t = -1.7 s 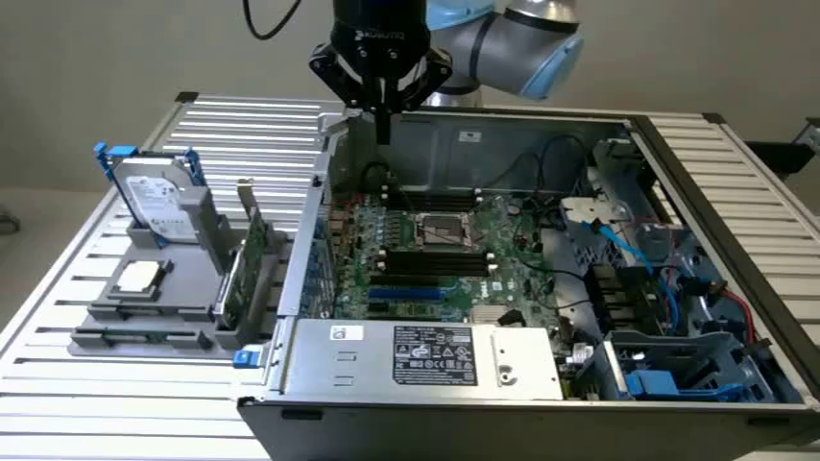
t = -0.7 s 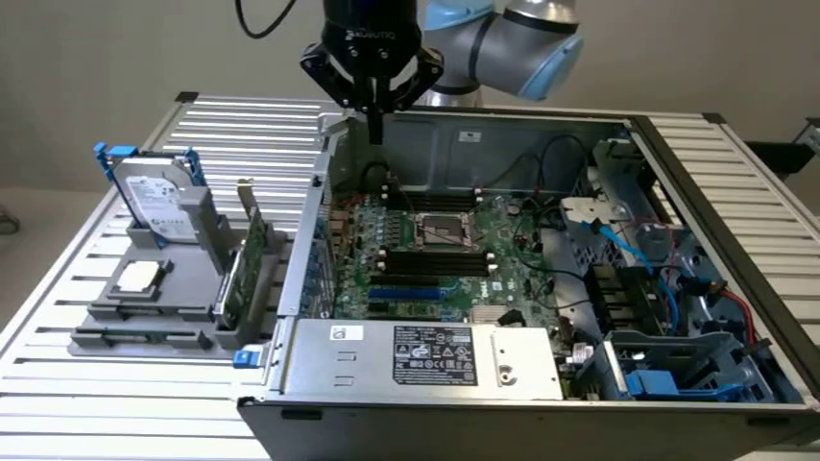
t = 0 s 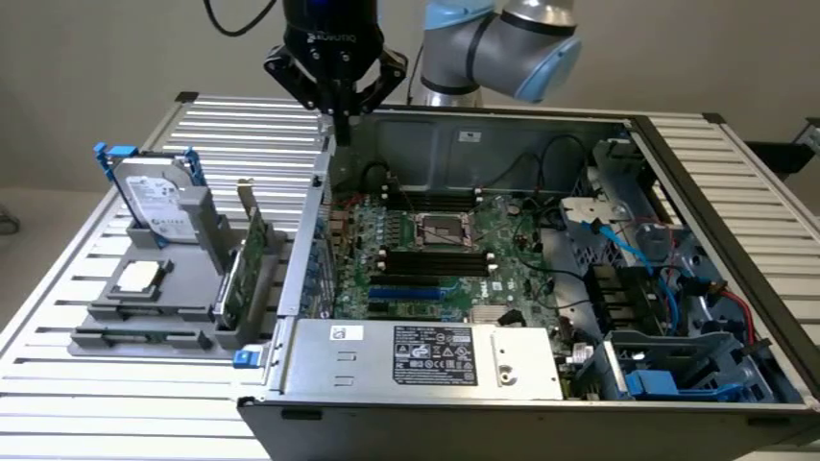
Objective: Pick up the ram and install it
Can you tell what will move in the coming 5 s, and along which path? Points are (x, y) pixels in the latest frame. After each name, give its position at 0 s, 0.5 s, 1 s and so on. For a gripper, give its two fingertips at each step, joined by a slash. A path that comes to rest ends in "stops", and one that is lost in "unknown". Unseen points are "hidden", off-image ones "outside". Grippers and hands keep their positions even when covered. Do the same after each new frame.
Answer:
gripper: (348, 139)/(347, 139) (327, 143)/(327, 143) (309, 147)/(309, 146) (290, 152)/(289, 151) (270, 156)/(270, 156) (250, 161)/(250, 161) (232, 165)/(231, 165) (215, 170)/(215, 170) (196, 174)/(195, 174) (177, 182)/(177, 182) (161, 191)/(160, 191)

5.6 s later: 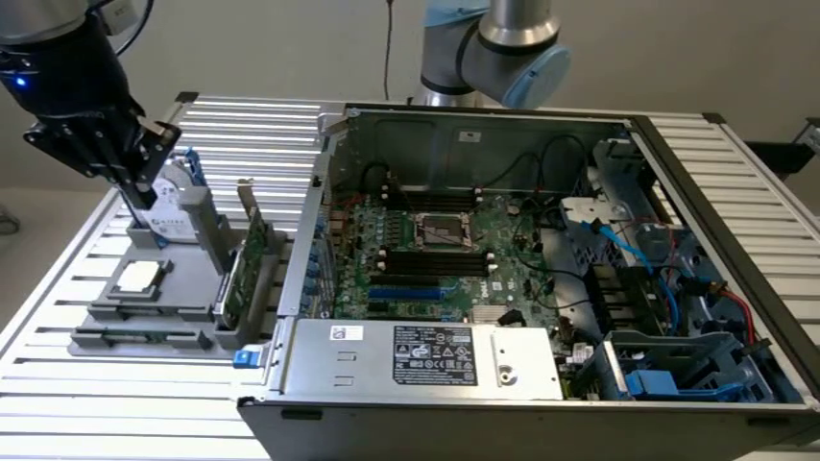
gripper: (147, 202)/(147, 202) (140, 207)/(139, 207) (134, 213)/(133, 213) (129, 217)/(128, 217) (124, 222)/(123, 222) (118, 227)/(117, 227) (112, 230)/(111, 230) stops

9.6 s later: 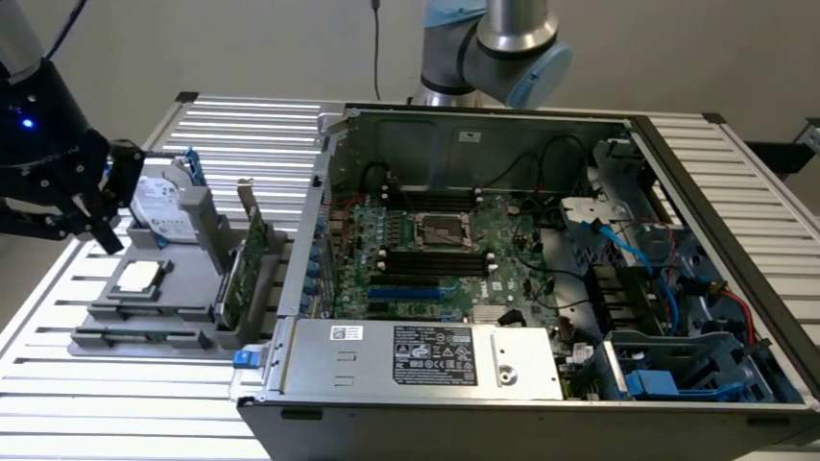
gripper: (111, 247)/(111, 247) (116, 248)/(116, 249) (118, 251)/(118, 251) (120, 253)/(119, 253) (121, 255)/(121, 255) (122, 257)/(122, 257) (124, 259)/(123, 259) (124, 260)/(123, 261) (122, 261)/(122, 261) (123, 256)/(117, 267) (117, 262)/(108, 278)

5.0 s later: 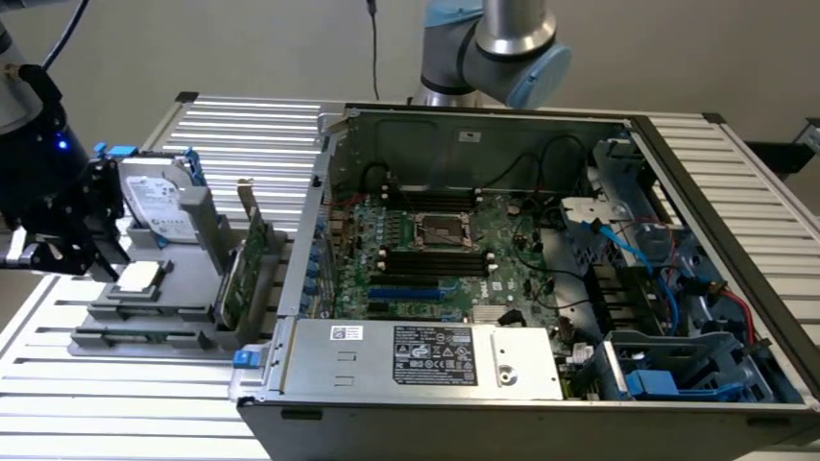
gripper: (117, 262)/(108, 278) (118, 271)/(108, 287) (120, 279)/(111, 295) (122, 286)/(114, 303) (126, 292)/(117, 308) (129, 297)/(121, 313) (132, 303)/(124, 319) (134, 309)/(127, 325) (136, 315)/(129, 331) (139, 320)/(132, 336) (142, 324)/(136, 341)

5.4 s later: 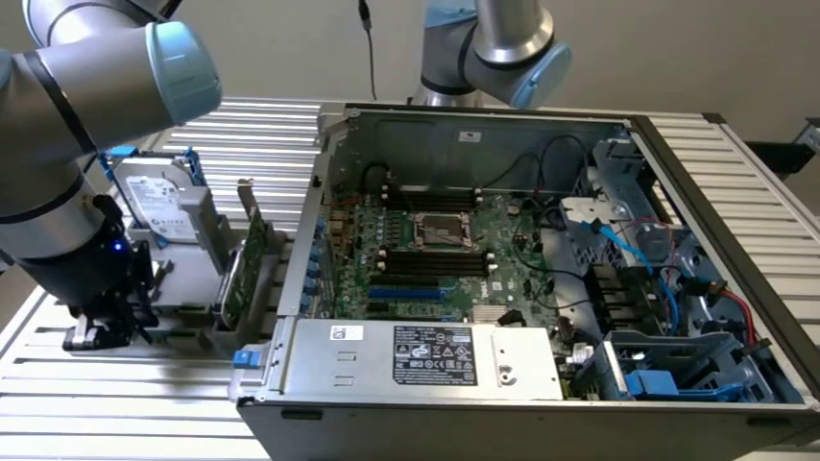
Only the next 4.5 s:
green RAM module: (141, 337) (141, 337) (141, 337) (141, 337) (141, 337) (141, 337) (132, 325) (126, 313) (125, 302) (133, 290)
gripper: (146, 328)/(140, 344) (150, 331)/(144, 347) (150, 334)/(145, 345) (148, 338)/(147, 341) (148, 338)/(147, 341) (148, 337)/(146, 340) (140, 327)/(139, 330) (132, 317)/(131, 320) (131, 305)/(130, 308) (141, 293)/(139, 296)

